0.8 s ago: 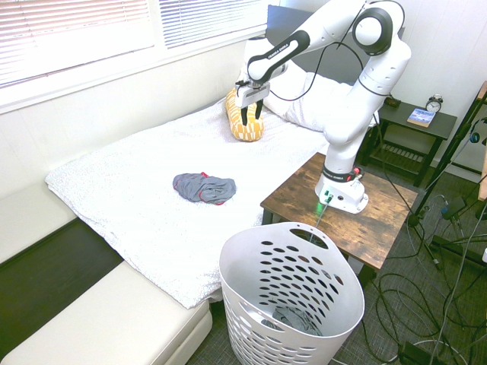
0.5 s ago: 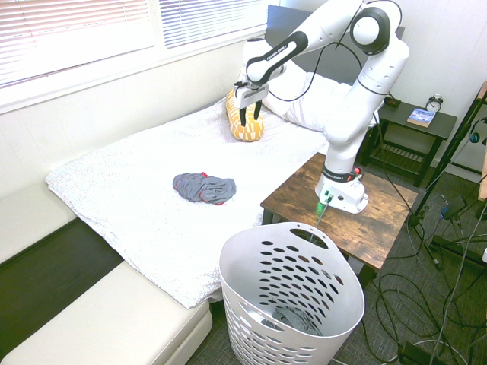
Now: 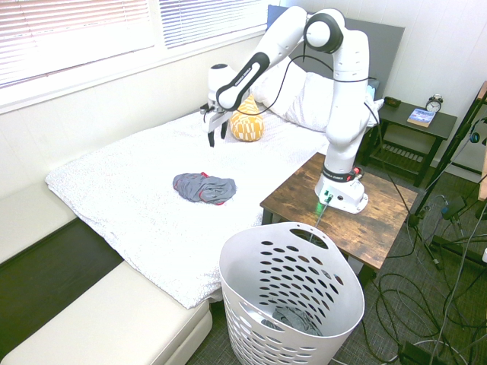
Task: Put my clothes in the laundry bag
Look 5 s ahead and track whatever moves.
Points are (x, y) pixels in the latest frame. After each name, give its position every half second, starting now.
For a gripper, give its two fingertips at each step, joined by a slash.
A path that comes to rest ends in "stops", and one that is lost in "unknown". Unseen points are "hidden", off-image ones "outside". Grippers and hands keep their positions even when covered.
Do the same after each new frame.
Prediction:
gray shirt with red trim: (205, 188) (205, 188) (205, 188) (205, 189) (205, 189) (204, 186) (203, 183) (201, 173) (202, 154) (218, 153) (261, 181)
robot gripper: (212, 147)/(223, 138) (206, 180)/(215, 170) (208, 196)/(217, 187) (208, 197)/(216, 188) (210, 195)/(213, 192) (207, 185)/(210, 182) (204, 175)/(206, 172) (200, 154)/(202, 151) (198, 117)/(200, 114) (217, 106)/(219, 103) (269, 140)/(268, 137)

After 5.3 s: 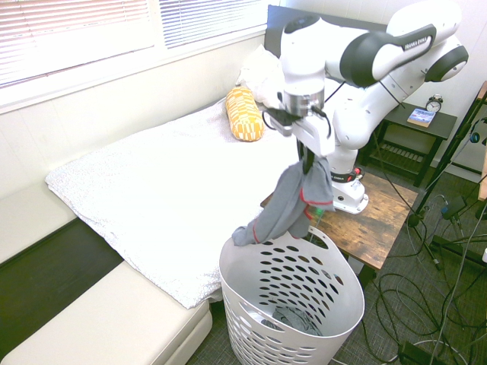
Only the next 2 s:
gray shirt with red trim: (292, 202) (292, 239) (289, 249) (281, 286) (285, 320)
robot gripper: (306, 173)/(303, 170) (316, 219)/(312, 215) (315, 225)/(311, 221) (308, 220)/(302, 211) (270, 190)/(269, 182)

